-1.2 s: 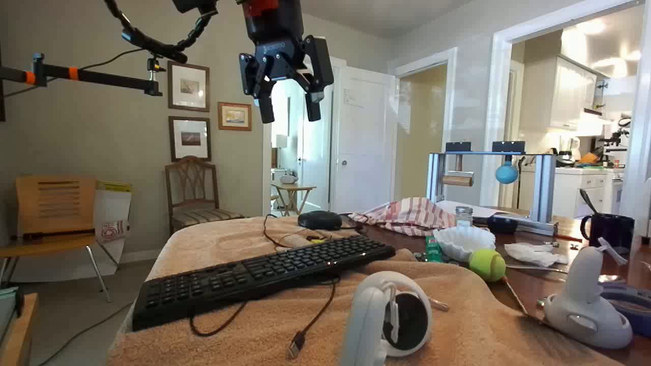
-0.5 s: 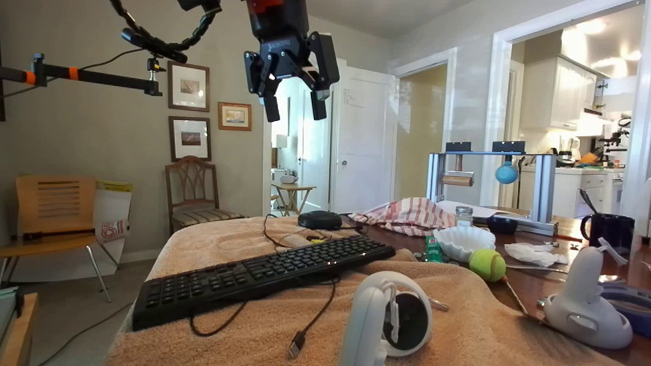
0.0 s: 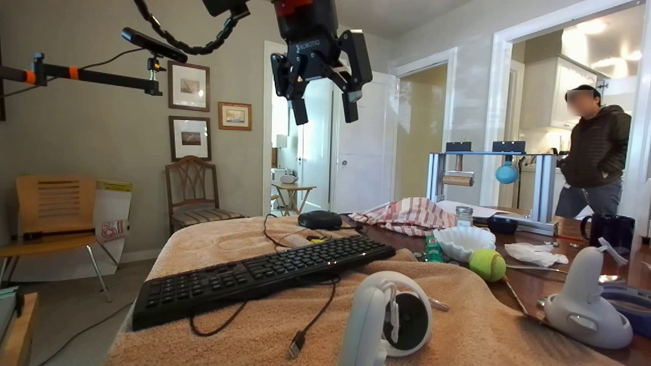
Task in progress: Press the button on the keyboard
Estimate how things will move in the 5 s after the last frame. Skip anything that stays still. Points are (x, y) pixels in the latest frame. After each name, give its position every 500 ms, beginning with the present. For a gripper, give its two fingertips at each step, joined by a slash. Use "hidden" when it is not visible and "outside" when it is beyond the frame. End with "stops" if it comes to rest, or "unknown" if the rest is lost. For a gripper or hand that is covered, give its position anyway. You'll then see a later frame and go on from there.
gripper: (350, 122)/(304, 125) (353, 143)/(320, 144) (358, 155)/(355, 155) (344, 177)/(343, 177) (340, 177)/(339, 177) (335, 185)/(335, 185) (343, 199)/(343, 199) (351, 215)/(351, 215) (366, 222)/(365, 222) (367, 226)/(367, 226) (363, 231)/(363, 231)

